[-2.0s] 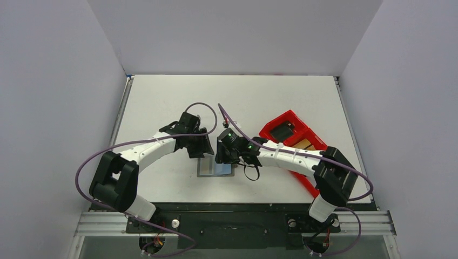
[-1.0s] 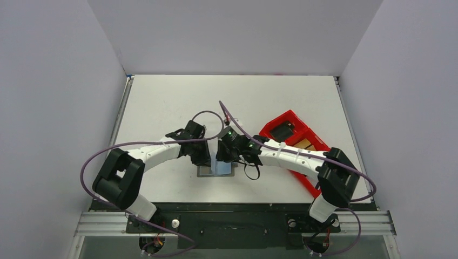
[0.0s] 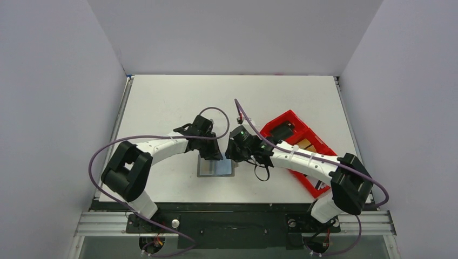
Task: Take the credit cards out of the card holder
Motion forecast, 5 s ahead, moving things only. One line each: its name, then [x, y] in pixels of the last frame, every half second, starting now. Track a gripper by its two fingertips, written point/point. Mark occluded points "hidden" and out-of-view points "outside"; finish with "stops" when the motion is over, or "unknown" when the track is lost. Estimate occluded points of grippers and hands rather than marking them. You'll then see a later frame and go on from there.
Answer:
left gripper: [217, 160]/[223, 159] [208, 159]/[213, 157] [197, 164]/[203, 162] [198, 168]/[203, 166] [199, 169]/[203, 167] [199, 168]/[204, 167] [200, 166]/[205, 164] [200, 165]/[206, 163] stops
right gripper: [226, 157]/[231, 160] [216, 161]/[221, 163] [208, 163]/[213, 165] [209, 164]/[214, 166] [211, 165]/[216, 166] stops

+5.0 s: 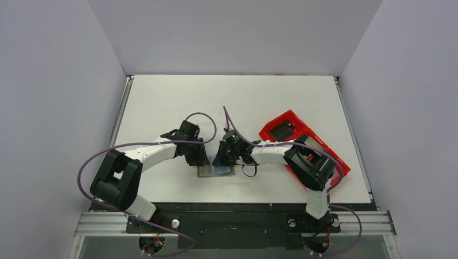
left gripper: [203, 165]/[209, 164] [203, 164]/[209, 163] [203, 163]/[209, 162] [204, 164]/[209, 163] [208, 164]/[213, 163] [217, 163]/[225, 162] [221, 162]/[231, 159] [216, 159]/[228, 154] [206, 160]/[215, 157] [201, 164]/[206, 163] [201, 166]/[205, 166]
right gripper: [213, 165]/[218, 165] [213, 165]/[218, 165] [213, 165]/[218, 165] [215, 162]/[220, 163] [220, 156]/[225, 158] [230, 154]/[235, 157] [237, 156]/[242, 159] [230, 157]/[235, 160] [217, 161]/[222, 163] [212, 163]/[218, 165] [212, 165]/[218, 166]

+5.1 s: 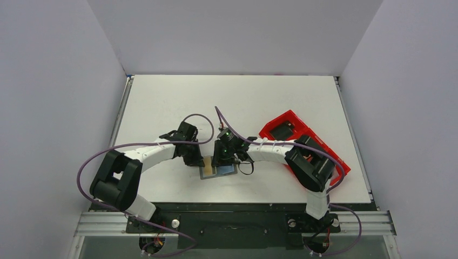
gold credit card: [209, 167] [210, 166] [210, 166] [211, 166] [211, 165] [212, 165] [214, 164] [215, 164] stops
right gripper: [212, 165]/[218, 166] [212, 165]/[218, 166] [213, 163]/[220, 165] [215, 163]/[220, 165] [216, 162]/[220, 165] [217, 162]/[222, 164] [219, 161]/[223, 164] [220, 161]/[224, 164] [220, 161]/[224, 164] [222, 161]/[226, 164] [224, 160]/[228, 163]

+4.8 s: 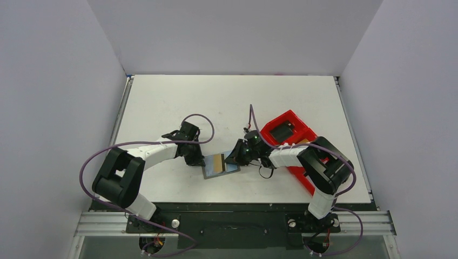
gold credit card: [219, 163] [217, 164] [219, 163] [221, 162] [227, 161] [243, 152] [264, 143] [296, 153] stops
left gripper: [201, 166]/[205, 165] [201, 166]/[205, 165] [201, 166]/[205, 165] [201, 166]/[205, 165] [201, 166]/[205, 165] [202, 160]/[209, 158] [203, 152]/[214, 149] [205, 152]/[216, 149] [205, 151]/[216, 149] [203, 151]/[214, 148] [194, 153]/[205, 149]
right gripper: [225, 160]/[228, 163] [223, 160]/[227, 163] [224, 159]/[228, 162] [225, 159]/[229, 162] [230, 158]/[233, 160] [245, 150]/[248, 153] [266, 141]/[269, 145] [299, 145]/[303, 149] [299, 147]/[305, 152] [286, 143]/[294, 151] [252, 145]/[258, 149]

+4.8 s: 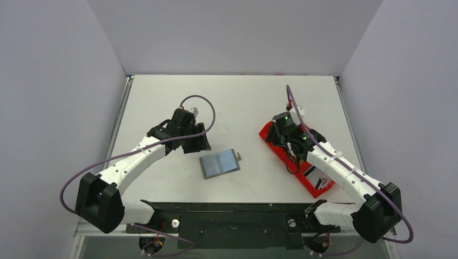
left gripper: [200, 152]/[210, 149] [184, 155]/[195, 150] [177, 155]/[188, 150] [177, 156]/[188, 150] [182, 159]/[193, 153] [197, 163]/[207, 159] [203, 165]/[213, 162] [204, 168]/[213, 165] [206, 168]/[213, 166] [208, 169]/[213, 167] [212, 168]/[219, 166]
right gripper: [267, 140]/[273, 145] [220, 157]/[226, 158] [205, 165]/[212, 165] [205, 168]/[211, 169] [210, 167]/[216, 168] [216, 167]/[222, 169] [217, 167]/[222, 169] [218, 167]/[223, 169] [218, 167]/[223, 168] [218, 166]/[223, 168] [222, 165]/[228, 167]

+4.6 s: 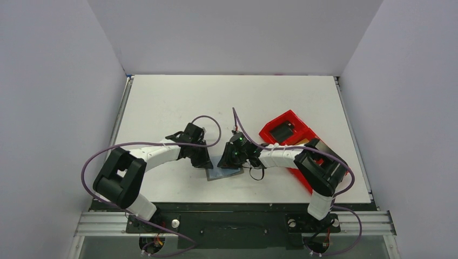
left gripper: [208, 169]/[213, 167] [212, 168]/[219, 166] [216, 167]/[226, 165] [220, 166]/[232, 164] [220, 164]/[231, 162] [212, 163]/[221, 161] [203, 162]/[209, 162] [213, 167]/[218, 166] [219, 165]/[224, 164] [212, 162]/[218, 161] [205, 160]/[210, 158]
right gripper: [218, 166]/[223, 168] [223, 164]/[228, 167] [228, 163]/[234, 165] [234, 161]/[239, 164] [232, 162]/[237, 164] [225, 163]/[230, 165] [216, 164]/[222, 165] [224, 159]/[229, 161] [225, 159]/[230, 161] [218, 160]/[224, 162] [211, 162]/[217, 164]

